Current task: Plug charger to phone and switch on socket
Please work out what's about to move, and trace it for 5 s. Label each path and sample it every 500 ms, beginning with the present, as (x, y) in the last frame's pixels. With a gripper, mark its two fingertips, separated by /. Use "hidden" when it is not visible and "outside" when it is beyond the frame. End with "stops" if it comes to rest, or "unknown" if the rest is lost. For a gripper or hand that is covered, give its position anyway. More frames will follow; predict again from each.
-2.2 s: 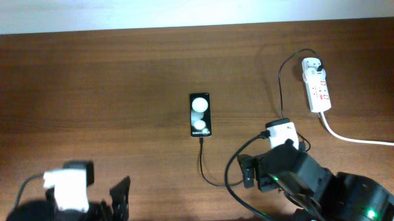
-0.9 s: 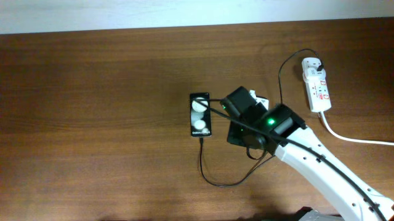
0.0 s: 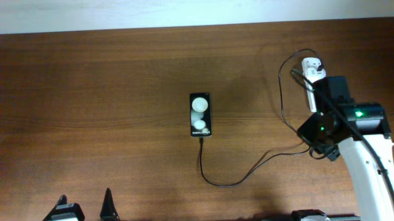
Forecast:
robot's right gripper: (314, 143)/(314, 143) (336, 120)/(336, 120) (339, 79)/(340, 80) (332, 79)/(332, 79) (325, 82)/(325, 82) (321, 82)/(321, 83) (332, 84)/(332, 84) (322, 82)/(322, 82) (328, 81)/(328, 81) outside (378, 131)/(382, 127)

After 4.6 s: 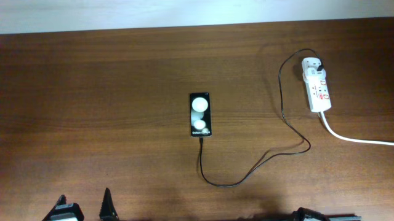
robot's left gripper: (65, 197)/(107, 189) (65, 197)/(107, 189) (65, 197)/(107, 189) (65, 197)/(107, 189) (65, 197)/(107, 189) (65, 197)/(107, 189) (65, 197)/(107, 189) (63, 191)/(106, 183) (85, 141)/(120, 134) (100, 143)/(132, 139) (97, 143)/(130, 139)
robot's right gripper: outside (388, 201)/(393, 194) outside outside (348, 156)/(391, 142) (293, 123)/(324, 122) (281, 129)/(309, 132) stops

